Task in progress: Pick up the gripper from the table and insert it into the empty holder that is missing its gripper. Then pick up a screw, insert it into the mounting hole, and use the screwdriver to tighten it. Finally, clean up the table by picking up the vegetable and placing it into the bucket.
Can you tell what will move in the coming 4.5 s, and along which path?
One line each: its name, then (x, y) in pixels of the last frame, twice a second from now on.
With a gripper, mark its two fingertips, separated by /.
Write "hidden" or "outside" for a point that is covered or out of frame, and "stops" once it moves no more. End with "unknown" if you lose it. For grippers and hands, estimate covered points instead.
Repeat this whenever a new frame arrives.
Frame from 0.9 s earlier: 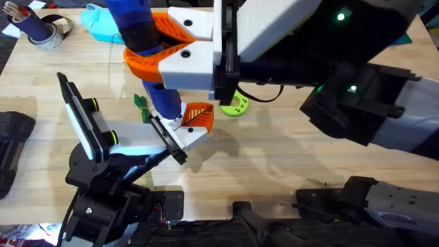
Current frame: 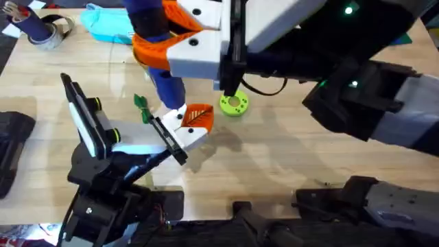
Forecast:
blue electric screwdriver: (154, 39) (155, 43) (156, 45) (156, 45) (153, 41) (156, 28) (207, 34) (259, 39) (277, 62) (278, 82)
robot's right gripper: (135, 33)/(135, 31) (137, 36)/(137, 35) (140, 42)/(140, 41) (140, 42)/(140, 41) (139, 39)/(139, 38) (127, 21)/(127, 20) (220, 15)/(220, 14) (261, 31)/(261, 31) (267, 49)/(267, 48) (262, 75)/(262, 74)

